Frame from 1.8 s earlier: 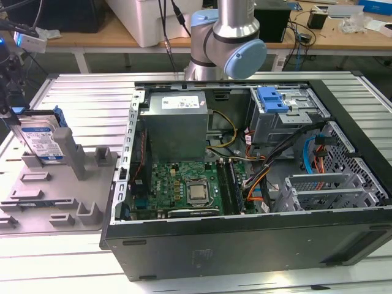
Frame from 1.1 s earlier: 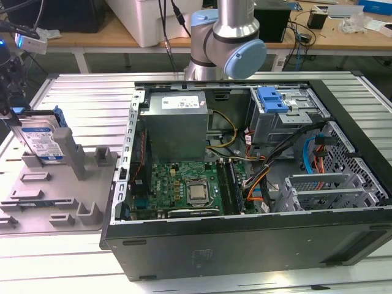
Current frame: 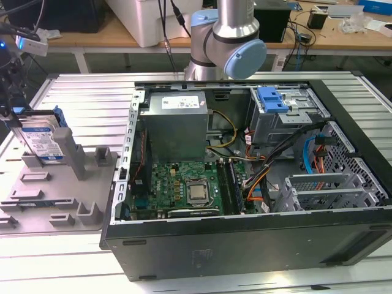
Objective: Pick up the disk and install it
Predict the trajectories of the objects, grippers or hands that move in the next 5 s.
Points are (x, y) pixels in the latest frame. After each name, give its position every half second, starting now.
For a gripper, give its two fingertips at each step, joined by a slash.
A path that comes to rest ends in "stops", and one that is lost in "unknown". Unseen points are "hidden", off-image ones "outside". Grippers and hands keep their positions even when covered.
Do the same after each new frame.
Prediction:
gripper: (23, 114)/(15, 129) (23, 115)/(15, 129) (24, 115)/(15, 130) (24, 115)/(16, 130) (24, 117)/(17, 129) (24, 119)/(18, 131) (24, 120)/(17, 132) stops

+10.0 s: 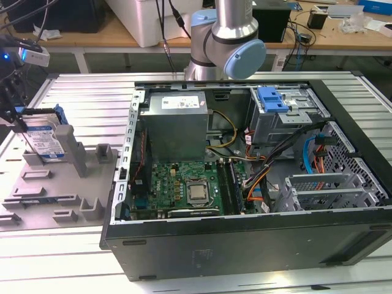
hard disk in blue caddy: (45, 135) (45, 135) (45, 134) (44, 134) (43, 133) (43, 132) (40, 131) (38, 129) (36, 127) (34, 125) (32, 122)
gray parts tray: (56, 187) (56, 187) (56, 187) (56, 188) (56, 188) (56, 188) (55, 190) (55, 192) stops
gripper: (24, 125)/(20, 134) (24, 125)/(20, 134) (24, 125)/(20, 134) (24, 125)/(20, 134) (24, 124)/(19, 133) (22, 122)/(17, 131) (19, 120)/(14, 129) (16, 119)/(11, 127) (14, 117)/(8, 125) (12, 115)/(6, 123) (9, 111)/(3, 119)

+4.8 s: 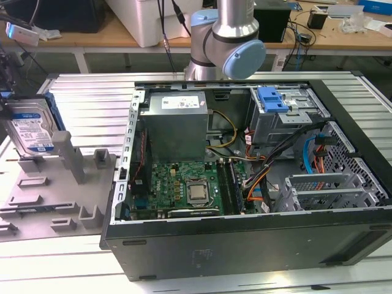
hard disk in blue caddy: (33, 124) (30, 120) (27, 116) (26, 114) (24, 112) (22, 109) (21, 108) (20, 104) (19, 100) (18, 96) (18, 91)
gripper: (11, 113)/(4, 121) (7, 107)/(0, 115) (3, 101)/outside (2, 100)/outside (1, 100)/outside outside outside outside outside outside outside

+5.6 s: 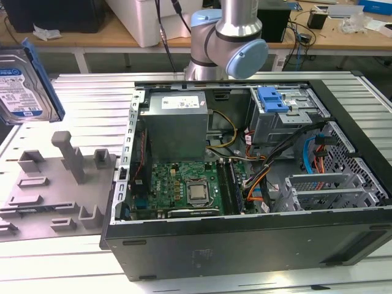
hard disk in blue caddy: (17, 86) (16, 81) (15, 80) (15, 79) (15, 79) (14, 75) (13, 71) (15, 67) (19, 65) (23, 63) (27, 61)

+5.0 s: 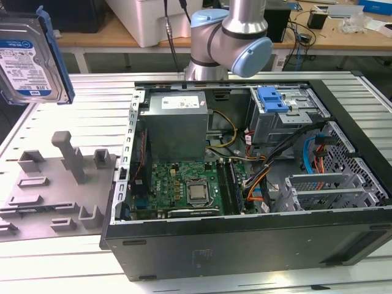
hard disk in blue caddy: (27, 61) (33, 60) (39, 59) (48, 59) (63, 61) (78, 63) (91, 64) (103, 65) (119, 66) (133, 66) (141, 67)
gripper: outside outside (2, 35)/outside (14, 37)/(6, 46) (27, 38)/(21, 48) (46, 40)/(40, 50) (60, 41)/(55, 51) (74, 41)/(69, 51) (91, 42)/(88, 53) (106, 43)/(103, 53) (121, 44)/(119, 54)

